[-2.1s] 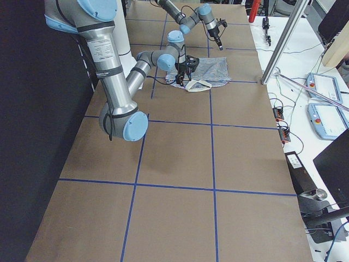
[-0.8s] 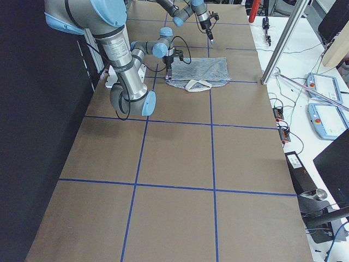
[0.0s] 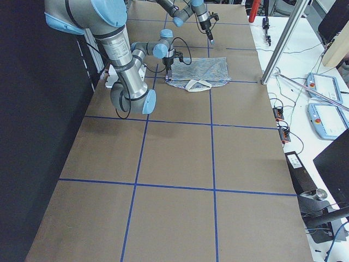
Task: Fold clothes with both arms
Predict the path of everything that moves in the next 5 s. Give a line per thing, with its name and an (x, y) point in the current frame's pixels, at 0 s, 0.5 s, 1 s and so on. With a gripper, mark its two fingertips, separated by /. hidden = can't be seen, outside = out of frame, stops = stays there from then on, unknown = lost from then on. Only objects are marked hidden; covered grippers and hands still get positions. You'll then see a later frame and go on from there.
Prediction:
robot's right gripper: (168, 74)/(170, 81) (167, 77)/(169, 83) (170, 81)/(173, 87) (172, 89)/(175, 96) (175, 82)/(178, 89) (179, 76)/(182, 82) (180, 77)/(183, 83) (182, 79)/(185, 85) (183, 82)/(186, 88) (183, 90)/(187, 96) (186, 82)/(189, 89)

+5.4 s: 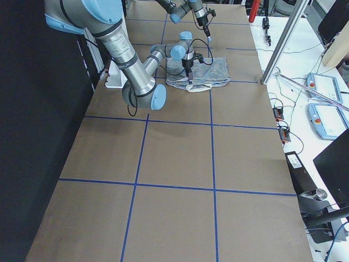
robot's right gripper: (188, 77)/(190, 84) (185, 74)/(187, 81) (186, 76)/(188, 80) (188, 78)/(188, 79) (189, 78)/(189, 78) (189, 83)/(189, 83) (188, 84)/(189, 85) (188, 76)/(190, 82) (181, 74)/(177, 83) (177, 78)/(173, 84) (175, 80)/(171, 86)

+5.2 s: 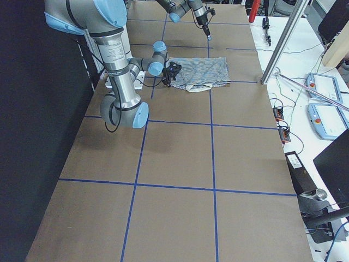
robot's left gripper: (209, 40)/(210, 41) (209, 40)/(210, 41) (209, 40)/(210, 41) (209, 40)/(210, 41) (209, 40)/(209, 41) (197, 44)/(199, 44) (174, 54)/(177, 56) (163, 58)/(165, 60) (161, 59)/(163, 61) stops
robot's right gripper: (174, 81)/(170, 87) (173, 82)/(170, 86) (172, 82)/(169, 86) (171, 83)/(170, 84) (171, 82)/(170, 82) (167, 80)/(166, 81) (164, 80)/(164, 80) stops

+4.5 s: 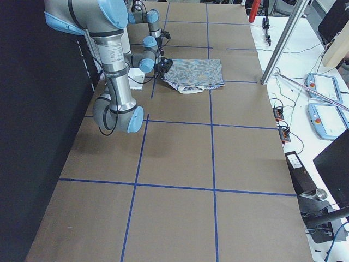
striped shirt with white collar: (194, 75) (194, 75) (193, 75) (191, 75) (191, 76) (192, 76) (194, 76) (197, 76) (198, 76) stops
robot's left gripper: (160, 60)/(162, 61) (160, 60)/(161, 61) (160, 60)/(161, 61) (160, 60)/(160, 60) (160, 49)/(160, 49) (174, 43)/(174, 43) (186, 44)/(186, 44) (195, 46)/(195, 46) (210, 51)/(210, 51) (215, 48)/(216, 49) (214, 48)/(214, 48)
robot's right gripper: (164, 80)/(163, 80) (164, 80)/(163, 80) (164, 80)/(164, 80) (164, 80)/(164, 80) (160, 75)/(159, 76) (175, 69)/(175, 69) (190, 68)/(189, 68) (202, 70)/(201, 71) (217, 74)/(214, 77) (230, 70)/(223, 79) (225, 73)/(218, 83)

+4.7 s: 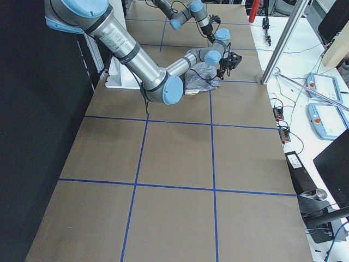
robot's left gripper: (215, 48)/(216, 49) (213, 46)/(213, 46) (219, 25)/(219, 25) outside/(217, 4) outside/(202, 0) outside/(197, 2) outside/(199, 1) outside/(198, 2) outside/(198, 1) outside outside
robot's right gripper: (229, 71)/(222, 80) (225, 76)/(219, 86) (229, 99)/(226, 112) (227, 134)/(227, 151) (213, 156)/(215, 174) (208, 154)/(210, 172) (205, 147)/(208, 165) (202, 148)/(204, 166) (200, 150)/(202, 167) (198, 154)/(199, 171) (192, 160)/(196, 177)

